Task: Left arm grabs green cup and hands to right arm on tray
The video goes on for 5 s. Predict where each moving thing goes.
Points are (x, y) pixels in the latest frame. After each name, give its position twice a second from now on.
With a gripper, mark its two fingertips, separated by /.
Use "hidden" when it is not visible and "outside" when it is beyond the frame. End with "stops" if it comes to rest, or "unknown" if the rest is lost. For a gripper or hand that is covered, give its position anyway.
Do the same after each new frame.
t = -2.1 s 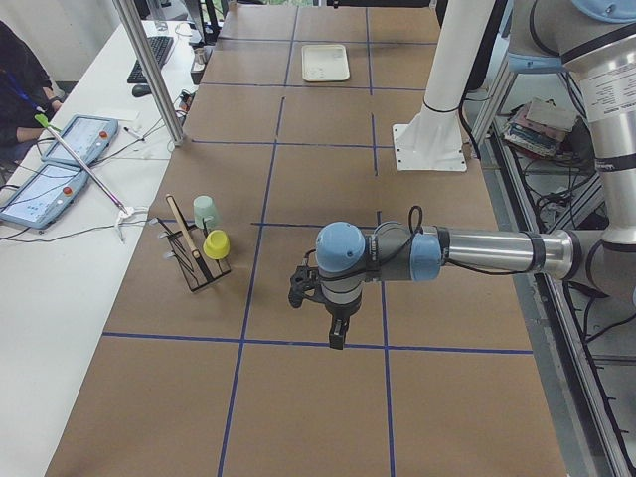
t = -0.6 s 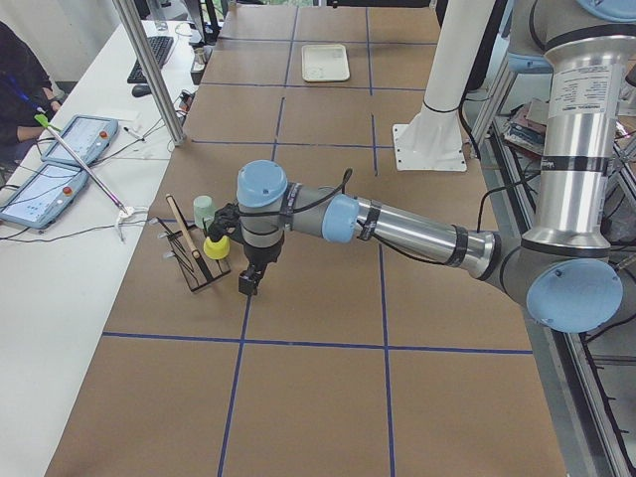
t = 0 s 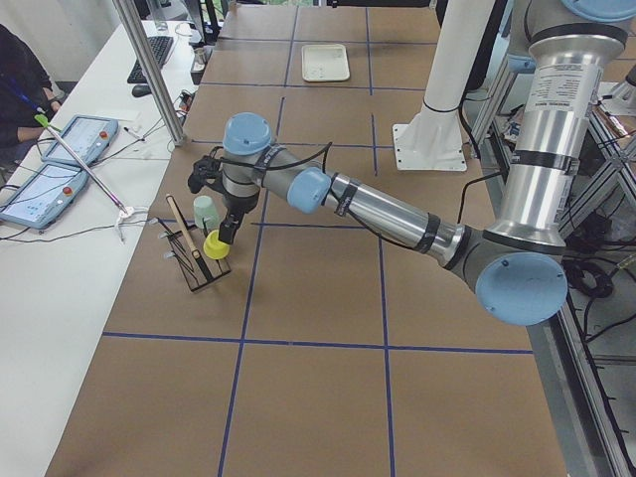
pale green cup: (206, 212) (206, 212) (206, 212) (206, 212) (206, 212) (206, 212) (206, 212) (206, 212) (207, 191) (209, 169) (231, 158)
robot's left gripper: (230, 244)/(245, 216) (219, 208)/(229, 183) (205, 205)/(215, 183) (196, 208)/(205, 188) (195, 214)/(203, 195) (196, 215)/(204, 196) (197, 217)/(206, 198) (198, 217)/(206, 199) (197, 206)/(202, 193) (201, 171)/(206, 158) (223, 162)/(224, 147)

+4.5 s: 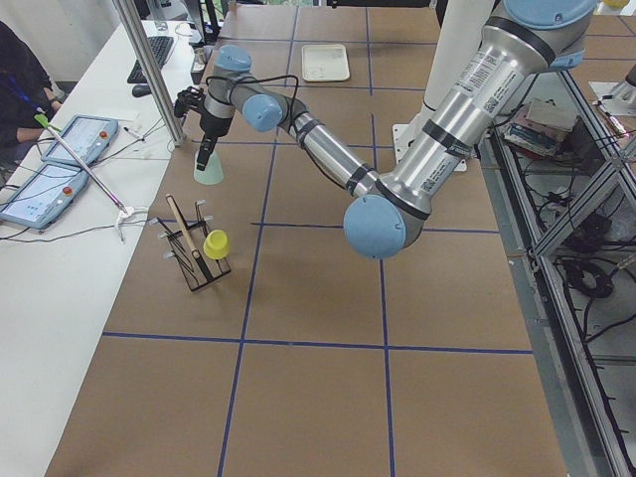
pale green cup: (209, 169) (231, 158) (254, 146) (276, 133) (299, 111) (322, 89) (343, 69) (347, 67) (350, 66) stops
robot's left gripper: (201, 170)/(206, 157) (223, 162)/(224, 147) (251, 156)/(248, 140) (280, 141)/(276, 124) (304, 117)/(299, 99) (324, 98)/(318, 80) (336, 85)/(330, 68) (344, 81)/(338, 64) (347, 80)/(341, 63) stops
robot's right gripper: (333, 10)/(330, 2) (327, 10)/(325, 3) (317, 16)/(317, 12) (310, 30)/(311, 30) (314, 36)/(315, 45) (327, 36)/(327, 53) (342, 37)/(342, 60) (347, 37)/(347, 61) (345, 37)/(345, 61) (343, 40)/(344, 64) (344, 49)/(344, 63)

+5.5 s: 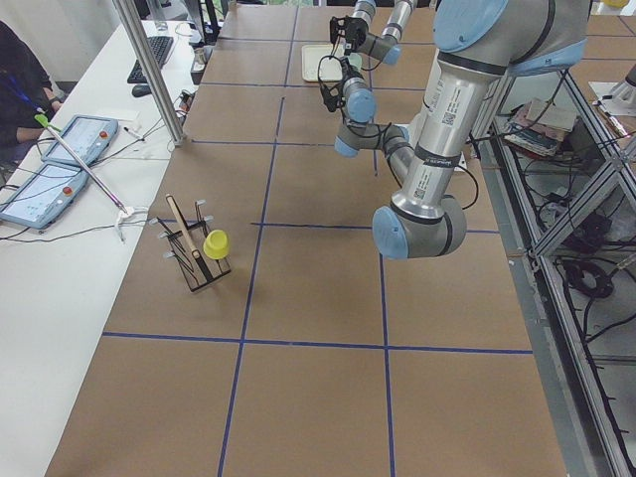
pale green cup: (354, 64) (354, 64) (348, 67) (341, 71) (322, 83) (312, 74) (311, 43) (312, 19) (315, 19) (319, 33) (322, 47)
robot's left gripper: (350, 79)/(344, 62) (350, 79)/(344, 63) (345, 87)/(336, 63) (315, 103)/(305, 79) (286, 144)/(280, 120) (270, 187)/(270, 165) (262, 243)/(273, 222) (278, 303)/(289, 274) (313, 342)/(320, 307) stops
robot's right gripper: (346, 55)/(346, 63) (347, 57)/(347, 63) (347, 60)/(347, 61) (341, 63)/(341, 64) (322, 87)/(322, 87) (304, 82)/(304, 82) (306, 50)/(306, 50) (312, 33)/(312, 32) (314, 33)/(314, 32) (314, 43)/(314, 43) (321, 54)/(321, 54)

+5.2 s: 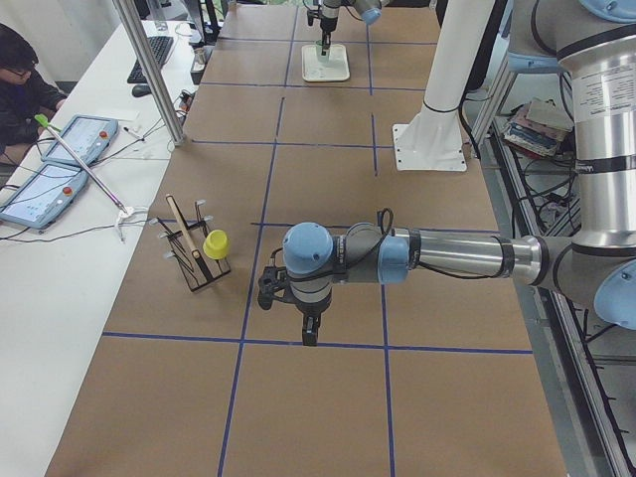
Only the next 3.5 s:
robot's right gripper: (323, 56)/(323, 56) (324, 58)/(323, 52) (321, 36)/(318, 27) (328, 11)/(324, 3) (335, 9)/(331, 1) stops

